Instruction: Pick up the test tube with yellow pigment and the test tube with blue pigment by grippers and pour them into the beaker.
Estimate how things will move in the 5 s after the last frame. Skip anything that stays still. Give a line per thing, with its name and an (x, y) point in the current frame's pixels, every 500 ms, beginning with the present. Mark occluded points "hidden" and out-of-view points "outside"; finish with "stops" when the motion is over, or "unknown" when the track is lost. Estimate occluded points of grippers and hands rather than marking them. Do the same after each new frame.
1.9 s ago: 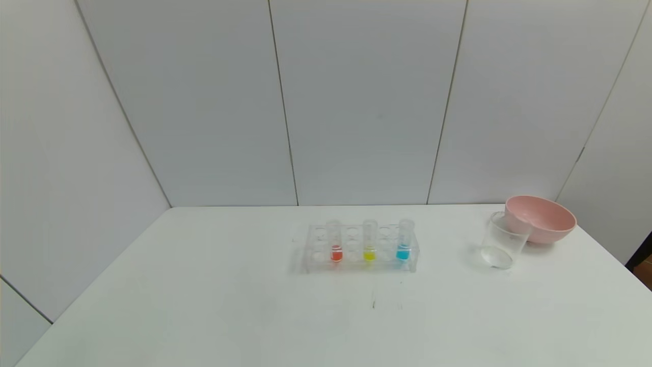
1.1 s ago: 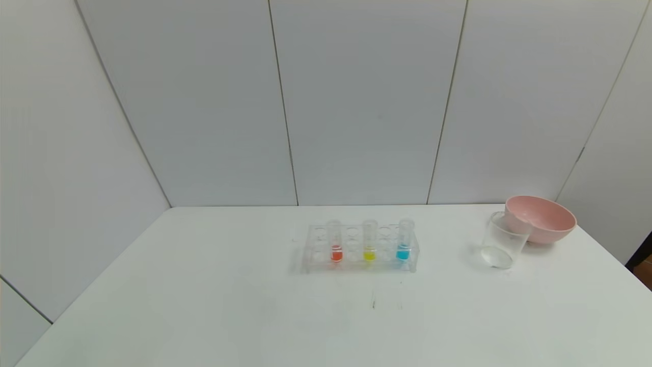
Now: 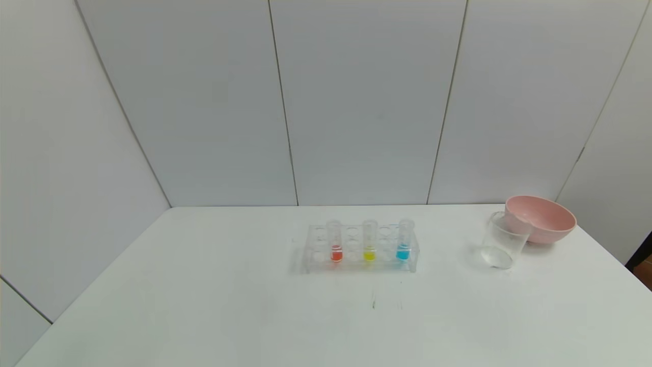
robot's right gripper: outside (630, 248) (549, 240) (506, 265) (442, 288) (395, 295) (382, 281) (376, 255) (376, 241) stops

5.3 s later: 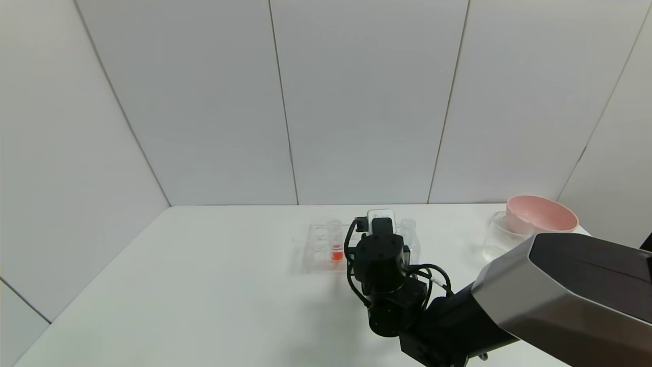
test tube with yellow pigment: hidden hidden hidden hidden hidden (533, 226) (550, 221) (562, 215) (562, 212) (565, 208) (564, 203)
robot's right gripper: (377, 237) (382, 211) (382, 201) (391, 205) (456, 217) (559, 220) (574, 214) (578, 204) (568, 203) (565, 196) (563, 193)

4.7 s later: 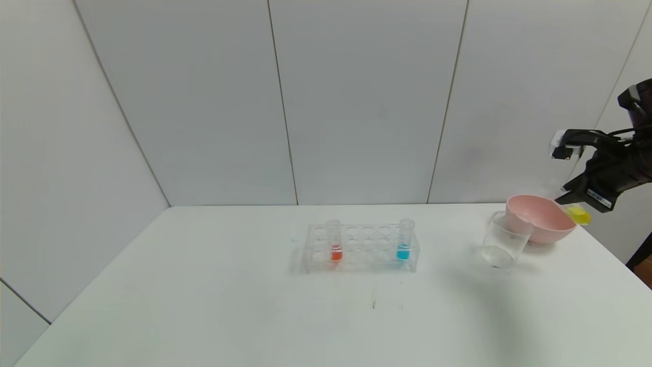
test tube with yellow pigment: (569, 206) (560, 203) (554, 204) (551, 208) (554, 208) (559, 204) (562, 200) (559, 198) (543, 188) (528, 180) (536, 192)
robot's right gripper: (568, 194) (558, 193) (552, 195) (549, 202) (550, 204) (550, 201) (554, 198) (551, 197) (525, 176) (535, 173) (548, 185)

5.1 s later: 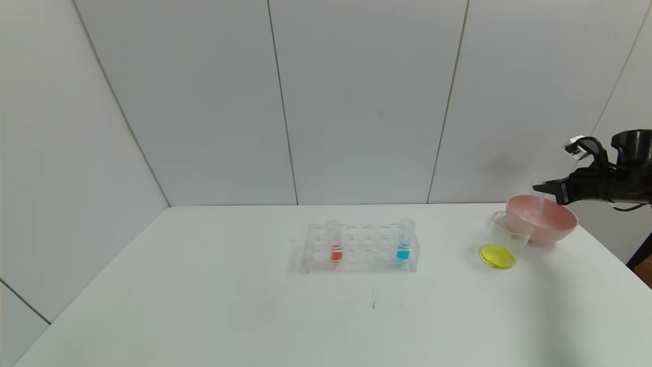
test tube with yellow pigment: (538, 195) (531, 212) (531, 218) stops
robot's right gripper: (547, 188) (543, 187) (525, 169) (497, 163) (486, 191) (468, 219) (445, 247) (435, 259) (420, 251) (412, 241) (413, 239)

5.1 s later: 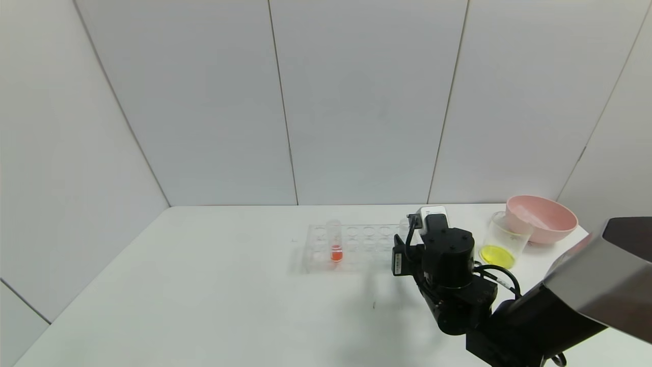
robot's right gripper: (413, 239) (413, 240) (417, 227) (421, 216) (426, 227) (430, 237) (431, 239) (423, 245) (414, 251) (410, 244) (406, 233)

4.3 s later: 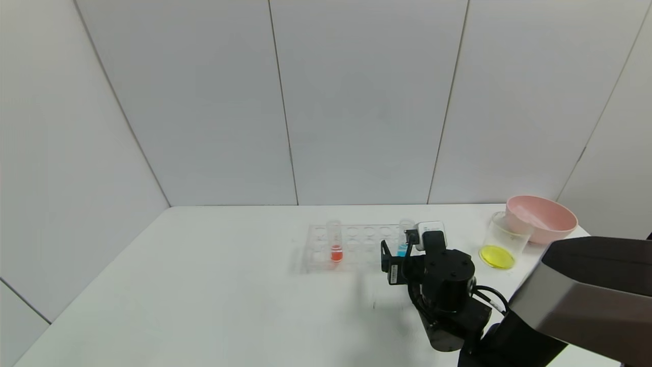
test tube with blue pigment: (404, 242) (404, 242) (404, 242) (407, 237) (410, 232) hidden (416, 224) (451, 226) (509, 228) (565, 230) (589, 224)
robot's right gripper: (411, 245) (408, 235) (407, 232) (408, 232) (411, 223) (414, 209) (414, 206) (433, 214) (505, 219) (566, 223) (588, 217)

